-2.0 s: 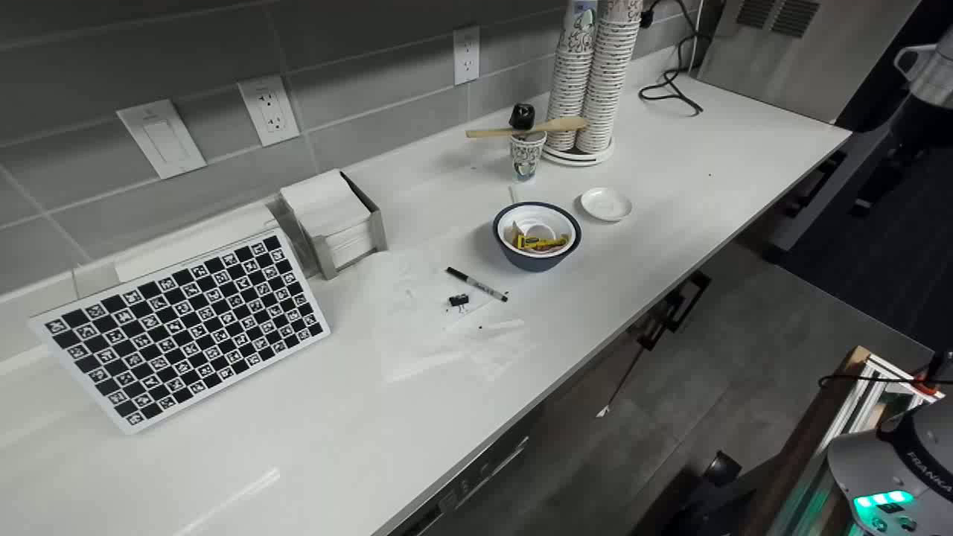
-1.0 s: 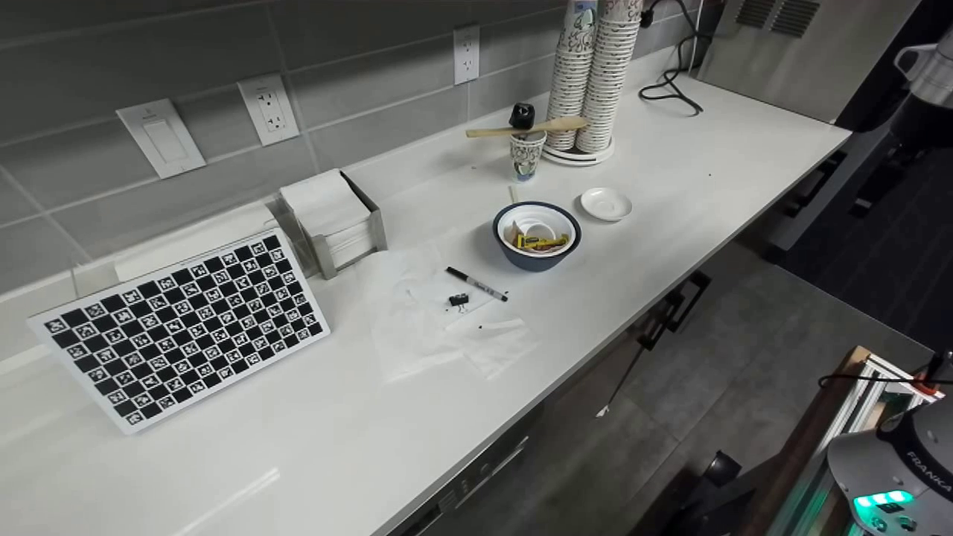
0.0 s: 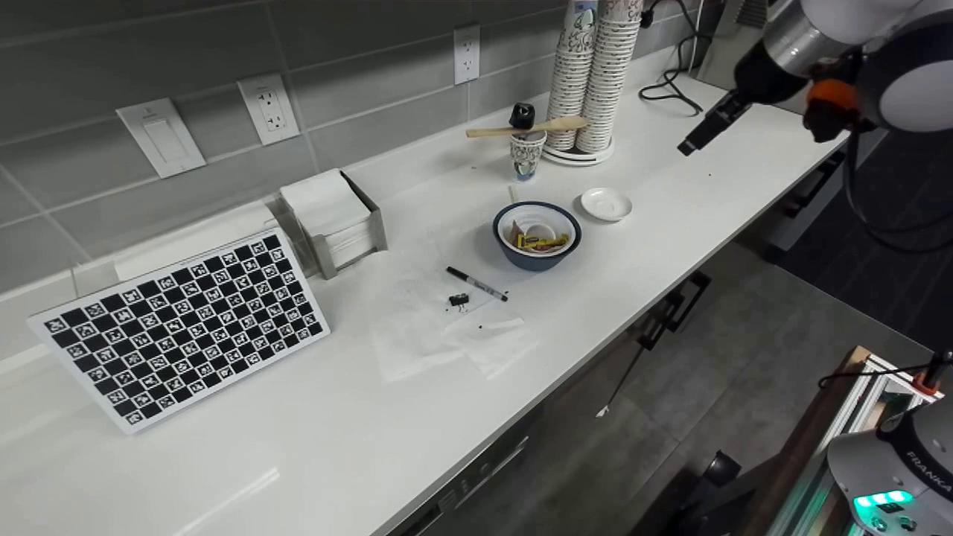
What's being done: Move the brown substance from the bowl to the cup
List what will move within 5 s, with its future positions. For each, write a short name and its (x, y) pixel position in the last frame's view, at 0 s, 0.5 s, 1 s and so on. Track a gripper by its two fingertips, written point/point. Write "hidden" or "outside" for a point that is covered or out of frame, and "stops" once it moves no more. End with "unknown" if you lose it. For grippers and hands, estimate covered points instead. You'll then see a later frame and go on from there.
small white cup: (539, 238) (539, 238) (539, 238) (539, 238) (539, 235) (539, 210) (539, 185) (540, 187) (539, 188) (555, 191) hidden
yellow snack packet: (543, 243) (543, 243) (543, 243) (543, 243) (544, 239) (544, 211) (545, 183) (546, 185) (544, 184) (556, 191) (535, 234)
gripper: (711, 118)/(681, 148) (590, 147)/(574, 180) (546, 172)/(537, 206) (542, 197)/(539, 221) (542, 209)/(540, 230) (539, 228)/(539, 231) (538, 174)/(538, 178) (534, 165)/(534, 169) (531, 159)/(530, 163) (556, 173)/(557, 177) (560, 159)/(562, 163)

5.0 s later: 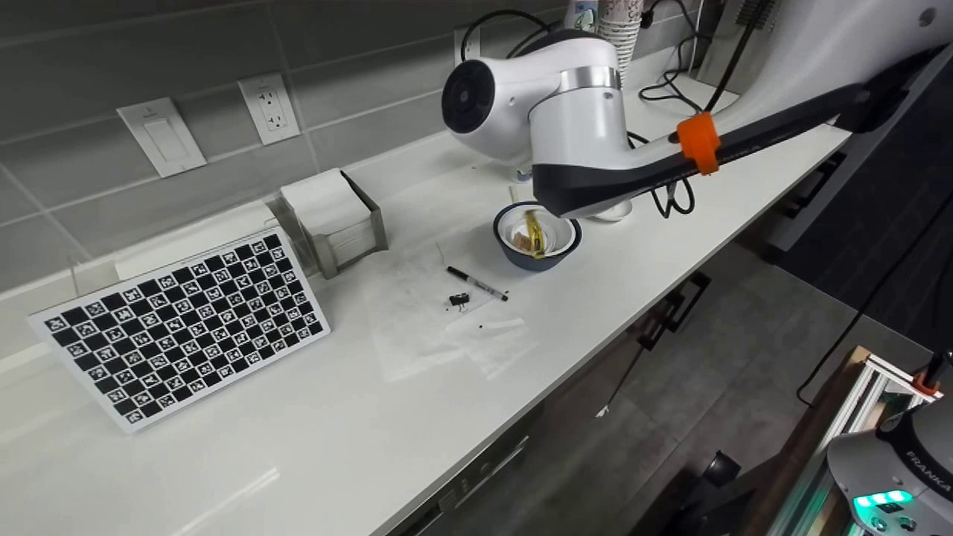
small white cup: hidden hidden (587, 146) (596, 161) (605, 177) (612, 189) (614, 190) (615, 193) stops
gripper: (560, 159)/(562, 163) (558, 144)/(560, 148) (581, 133)/(582, 136) (598, 161)/(599, 164) (604, 182)/(605, 184) (611, 180)/(612, 182) (610, 182)/(611, 184) (615, 184)/(615, 186) stops

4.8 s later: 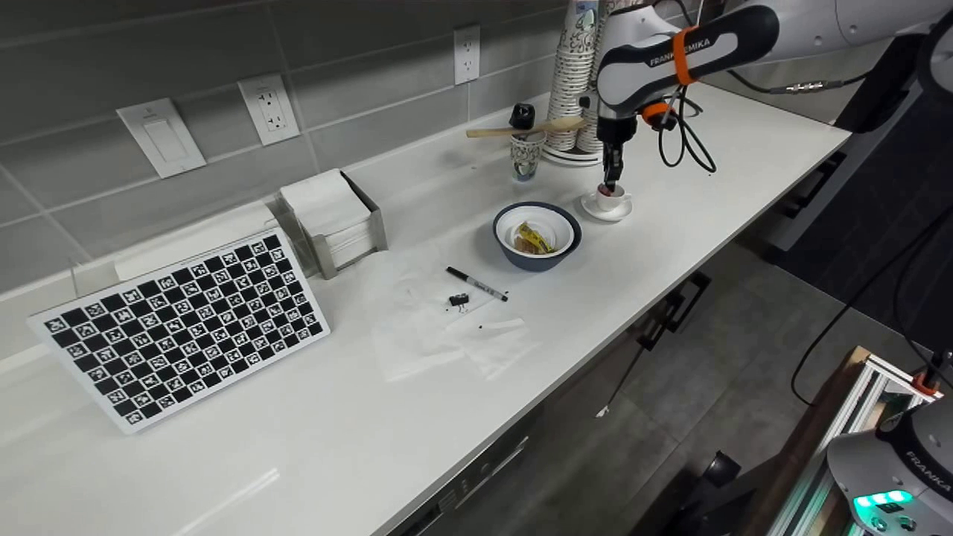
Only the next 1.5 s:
gripper: (610, 187)/(610, 191) (619, 165)/(621, 180) (673, 159)/(668, 178) (726, 182)/(706, 199)

